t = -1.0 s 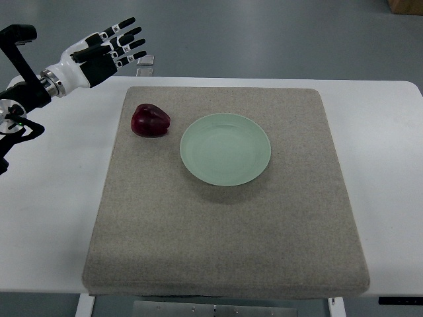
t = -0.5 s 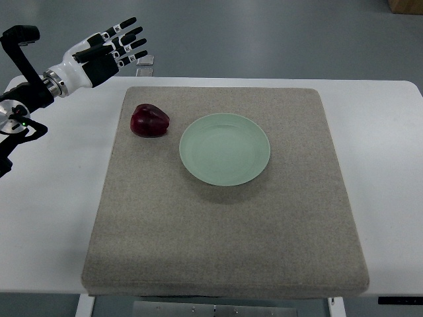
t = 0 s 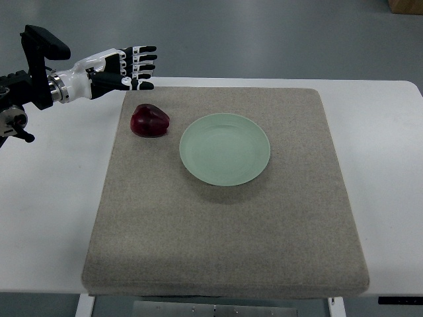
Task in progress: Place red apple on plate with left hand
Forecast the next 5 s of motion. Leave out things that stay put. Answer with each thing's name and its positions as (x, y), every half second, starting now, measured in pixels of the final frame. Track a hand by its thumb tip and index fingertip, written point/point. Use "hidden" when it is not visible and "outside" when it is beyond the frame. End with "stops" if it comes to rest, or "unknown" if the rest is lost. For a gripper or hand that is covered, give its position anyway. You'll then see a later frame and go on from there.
dark red apple: (150, 120) (150, 120) (150, 120) (150, 121) (149, 122) (156, 122) (193, 117) (226, 141) (231, 150) stops
black and white robot hand: (153, 87)/(156, 48) (140, 98)/(154, 56) (126, 110)/(151, 64) (128, 123)/(156, 81) (133, 133)/(160, 99) (146, 141)/(171, 112) (182, 137)/(210, 106) (214, 160)/(243, 132) (217, 149)/(251, 103) (177, 94)/(198, 50) (139, 51)/(147, 21)

